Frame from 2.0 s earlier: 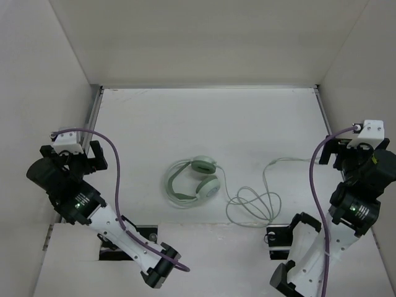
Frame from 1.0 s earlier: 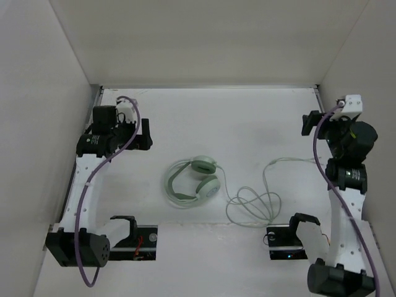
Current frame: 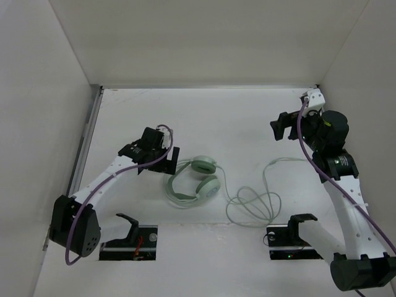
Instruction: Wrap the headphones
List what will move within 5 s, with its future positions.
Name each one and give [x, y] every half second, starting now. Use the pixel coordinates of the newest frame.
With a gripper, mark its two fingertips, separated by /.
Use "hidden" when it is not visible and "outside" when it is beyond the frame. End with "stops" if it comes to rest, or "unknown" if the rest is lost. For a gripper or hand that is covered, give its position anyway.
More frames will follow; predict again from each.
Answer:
pale green wired headphones: [193, 181] [193, 181] [193, 181] [194, 181] [198, 180] [201, 179] [202, 171] [209, 114] [209, 93] [207, 79] [202, 61]
robot's left gripper: [154, 166]/[174, 171] [154, 171]/[174, 177] [160, 177]/[179, 183] [163, 179]/[180, 184] [171, 179]/[177, 180] [175, 177]/[177, 177] [178, 167]/[180, 167] [184, 105]/[186, 105] [180, 80]/[182, 81] [178, 70]/[181, 70] [176, 52]/[178, 52]
robot's right gripper: [271, 121]/[294, 115] [269, 122]/[290, 117] [270, 122]/[292, 117] [272, 122]/[294, 116] [277, 120]/[299, 115] [278, 118]/[301, 114] [281, 117]/[304, 114] [273, 108]/[296, 101] [243, 116]/[261, 102] [225, 120]/[241, 104] [217, 116]/[229, 103]

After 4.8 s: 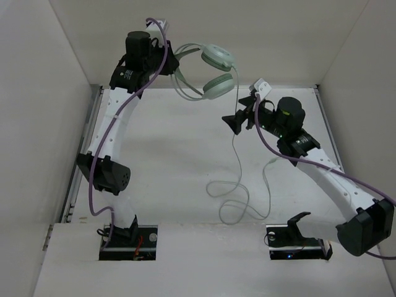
pale green wired headphones: [205, 72] [200, 51] [187, 32] [177, 24] [188, 53] [210, 94] [226, 115] [226, 123] [234, 124] [245, 119] [244, 93]
robot's left gripper: [176, 62]/[179, 63] [170, 44]/[172, 44] [159, 26]/[161, 26] [146, 24]/[148, 23] [150, 45]/[153, 45] [183, 85]/[185, 86] [203, 102]/[205, 103] [199, 98]/[201, 100] [217, 106]/[219, 108] [222, 97]/[224, 98] [220, 79]/[222, 79]
robot's right gripper: [222, 116]/[237, 101] [212, 116]/[222, 105] [200, 135]/[204, 126] [200, 149]/[200, 149] [221, 123]/[221, 123] [267, 68]/[267, 68] [279, 43]/[279, 43] [289, 48]/[289, 48] [277, 55]/[277, 55] [271, 71]/[271, 71] [260, 81]/[260, 81]

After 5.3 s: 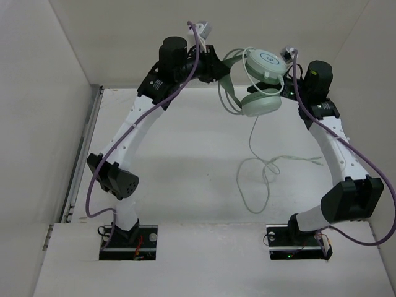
pale green wired headphones: [254, 82] [249, 61] [230, 42] [212, 38] [205, 51] [215, 90] [226, 114] [238, 121] [253, 94] [262, 66] [240, 38]
robot's left gripper: [227, 68]/[229, 69] [218, 47]/[221, 47] [191, 34]/[194, 34] [169, 33]/[172, 33] [161, 39]/[164, 38] [183, 78]/[185, 78] [201, 94]/[203, 95] [215, 99]/[217, 100] [224, 66]/[226, 68] [233, 43]/[236, 43] [196, 24]/[199, 24]
robot's right gripper: [248, 88]/[248, 88] [233, 107]/[233, 107] [222, 127]/[221, 127] [220, 136]/[219, 135] [217, 141]/[217, 141] [232, 107]/[232, 107] [257, 96]/[257, 96] [272, 77]/[272, 77] [248, 90]/[249, 90] [224, 106]/[224, 107] [209, 138]/[208, 139]

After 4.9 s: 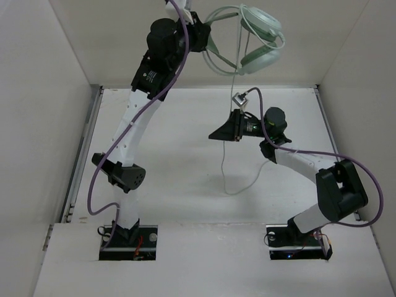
pale green wired headphones: [245, 40] [214, 24] [220, 70] [228, 108] [241, 115] [252, 108] [266, 83] [265, 65] [239, 37] [224, 42] [226, 80]
robot's left gripper: [206, 26]/[209, 26] [168, 16]/[171, 16] [172, 38]/[174, 38] [204, 90]/[206, 91] [216, 92]/[218, 93] [224, 96]/[226, 97] [238, 56]/[240, 57] [233, 41]/[235, 42] [201, 22]/[203, 22] [181, 24]/[184, 24] [195, 61]/[198, 62]
robot's right gripper: [209, 135]/[209, 135] [210, 153]/[209, 152] [218, 134]/[218, 134] [238, 99]/[238, 99] [278, 71]/[278, 71] [271, 78]/[273, 77] [245, 94]/[247, 94] [223, 121]/[225, 121] [212, 143]/[211, 142] [210, 152]/[210, 151] [225, 119]/[225, 119]

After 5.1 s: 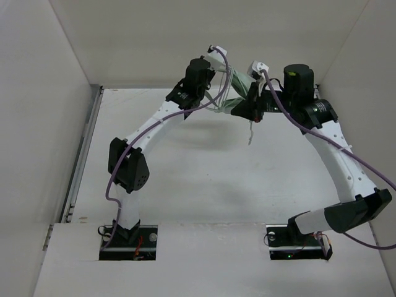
pale green wired headphones: [226, 90] [223, 98] [238, 109] [252, 106] [260, 91] [261, 76] [253, 56] [243, 51] [237, 60] [233, 78] [223, 106]
robot's left gripper: [199, 69]/[201, 70] [196, 74]/[198, 75] [218, 94]/[220, 96] [228, 81]/[230, 82] [235, 64]/[237, 66] [232, 51]/[235, 52] [216, 38]/[219, 38] [206, 33]/[208, 33] [202, 40]/[204, 40] [202, 66]/[204, 66] [195, 96]/[197, 97]
robot's right gripper: [231, 112]/[231, 112] [258, 94]/[258, 94] [263, 76]/[263, 75] [267, 81]/[269, 80] [245, 94]/[246, 93] [238, 100]/[238, 100] [236, 108]/[236, 108] [231, 112]/[231, 112] [225, 111]/[225, 110] [227, 121]/[227, 121] [226, 133]/[227, 133]

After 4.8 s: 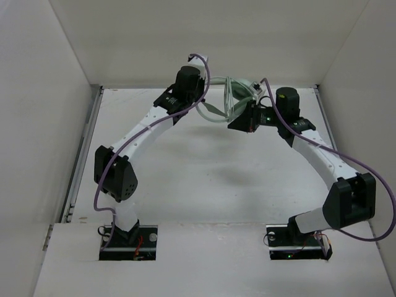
pale green wired headphones: [227, 100] [219, 113] [217, 122] [219, 130] [219, 133] stops
robot's left gripper: [199, 89]/[201, 89] [191, 103]/[193, 103] [194, 112]/[196, 112] [197, 124]/[199, 124] [196, 129]/[202, 129] [186, 125]/[197, 126] [174, 91]/[186, 90] [108, 106]/[129, 102] [88, 134]/[109, 128] [91, 133]/[113, 127] unknown
robot's right gripper: [228, 125]/[228, 125] [225, 140]/[225, 140] [226, 143]/[226, 143] [225, 147]/[226, 147] [224, 149]/[225, 148] [228, 151]/[231, 151] [261, 132]/[265, 132] [314, 124]/[335, 128] [329, 130]/[348, 138] [322, 139]/[342, 148] unknown

